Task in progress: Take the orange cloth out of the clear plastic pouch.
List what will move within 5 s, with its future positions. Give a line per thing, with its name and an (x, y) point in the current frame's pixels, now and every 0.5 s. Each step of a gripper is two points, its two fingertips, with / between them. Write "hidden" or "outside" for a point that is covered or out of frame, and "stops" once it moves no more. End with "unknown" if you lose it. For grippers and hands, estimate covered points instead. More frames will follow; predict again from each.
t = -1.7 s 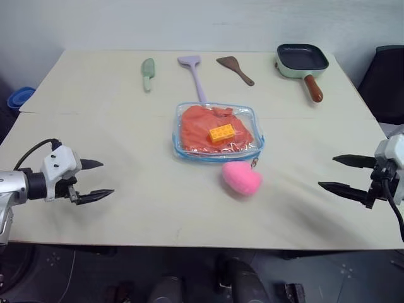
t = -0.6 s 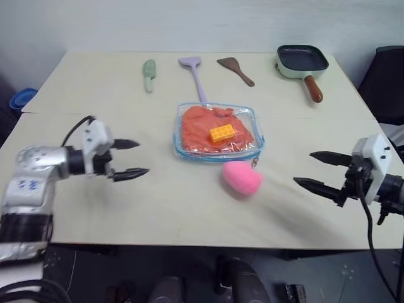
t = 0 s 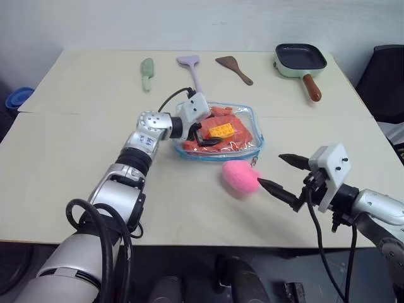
yellow toy brick: (221, 133) (213, 131) (161, 142) (86, 163) (81, 168) (81, 168) (81, 168) (81, 168) hidden hidden (81, 168)
clear plastic pouch with blue trim: (217, 132) (217, 132) (217, 132) (217, 132) (217, 132) (217, 132) (216, 133) (210, 138) (202, 147) (199, 149) (199, 149)
orange cloth: (214, 130) (214, 130) (214, 130) (214, 130) (214, 130) (214, 130) (212, 131) (206, 136) (198, 145) (196, 146) (196, 146)
pink plush heart keychain: (241, 177) (241, 177) (241, 177) (241, 177) (241, 177) (241, 177) (241, 177) (243, 181) (247, 191) (242, 194) (231, 199)
left gripper: (214, 116)/(223, 140) (209, 120)/(216, 137) (159, 137)/(167, 147) (80, 159)/(96, 167) (100, 152)/(119, 169) (166, 135)/(170, 162) (185, 141)/(186, 156) (180, 157)/(180, 164) (175, 165)/(173, 179) (178, 170)/(177, 185) (184, 169)/(183, 185)
right gripper: (278, 155)/(257, 179) (272, 151)/(253, 176) (257, 153)/(242, 180) (238, 160)/(230, 190) (241, 161)/(233, 191) (251, 162)/(240, 190) (257, 162)/(244, 191) (260, 166)/(246, 193) (265, 172)/(251, 197) (261, 187)/(246, 204) (243, 203)/(234, 209)

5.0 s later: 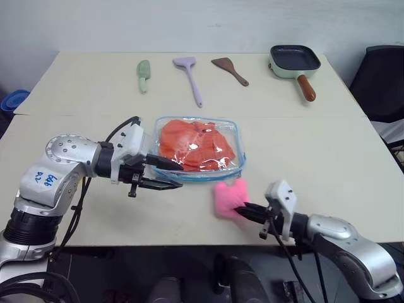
clear plastic pouch with blue trim: (199, 149) (201, 149) (202, 150) (203, 150) (203, 149) (203, 149) (204, 149) (205, 149) (205, 149) (206, 148) (211, 143)
orange cloth: (196, 146) (198, 147) (199, 147) (200, 147) (200, 147) (201, 146) (202, 146) (203, 146) (203, 146) (204, 145) (208, 141)
pink plush heart keychain: (231, 199) (230, 199) (229, 199) (231, 199) (232, 198) (230, 198) (229, 198) (229, 198) (229, 198) (222, 196) (190, 186)
left gripper: (184, 169)/(183, 185) (199, 180)/(198, 192) (214, 191)/(213, 198) (220, 194)/(219, 200) (220, 193)/(219, 199) (218, 193)/(218, 198) (216, 192)/(215, 198) (216, 192)/(215, 198) (216, 192)/(215, 198) (210, 189)/(209, 195) (178, 181)/(177, 186)
right gripper: (243, 203)/(234, 209) (240, 201)/(230, 211) (237, 200)/(227, 212) (241, 183)/(235, 201) (244, 163)/(243, 175) (242, 167)/(244, 171) (243, 170)/(245, 174) (246, 163)/(248, 176) (248, 159)/(250, 177) (249, 166)/(250, 169) (251, 166)/(252, 169)

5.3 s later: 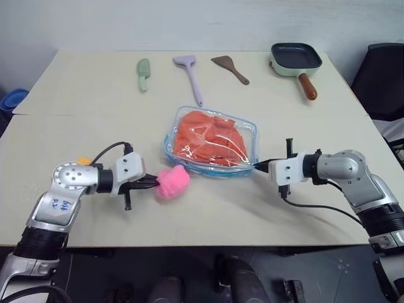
clear plastic pouch with blue trim: (212, 143) (215, 151) (215, 151) (217, 151) (217, 151) (219, 151) (227, 149) (232, 149) stops
orange cloth: (209, 140) (211, 148) (211, 148) (214, 148) (214, 148) (215, 148) (221, 146) (225, 147) stops
pink plush heart keychain: (172, 182) (131, 177) (143, 176) (146, 176) (146, 176) (148, 175) (150, 176) (162, 177) stops
left gripper: (160, 179)/(160, 184) (117, 174)/(117, 179) (131, 172)/(134, 188) (175, 152)/(174, 174) (188, 155)/(186, 173) (188, 161)/(186, 171) (200, 153)/(201, 158) (211, 155)/(213, 159) (215, 157)/(217, 161) (216, 156)/(218, 160) (216, 154)/(219, 157)
right gripper: (253, 164)/(254, 167) (259, 172)/(260, 175) (262, 164)/(261, 187) (249, 159)/(241, 186) (246, 161)/(236, 187) (247, 164)/(236, 190) (247, 168)/(236, 194) (238, 163)/(233, 175) (235, 158)/(229, 171) (231, 158)/(226, 170) (228, 160)/(225, 167)

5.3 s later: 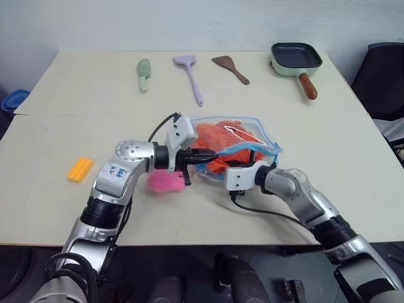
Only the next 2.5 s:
clear plastic pouch with blue trim: (232, 150) (231, 149) (225, 147) (225, 151) (227, 155) (226, 156)
orange cloth: (227, 148) (242, 180) (297, 179) (335, 159) (305, 156) (298, 157)
left gripper: (217, 152)/(219, 156) (206, 149)/(208, 152) (198, 153)/(200, 157) (199, 167)/(201, 171) (203, 170)/(204, 177) (169, 148)/(175, 169)
right gripper: (226, 162)/(224, 165) (251, 193)/(249, 197) (302, 193)/(300, 197) (330, 175)/(327, 179) (303, 170)/(294, 179) (336, 166)/(316, 183)

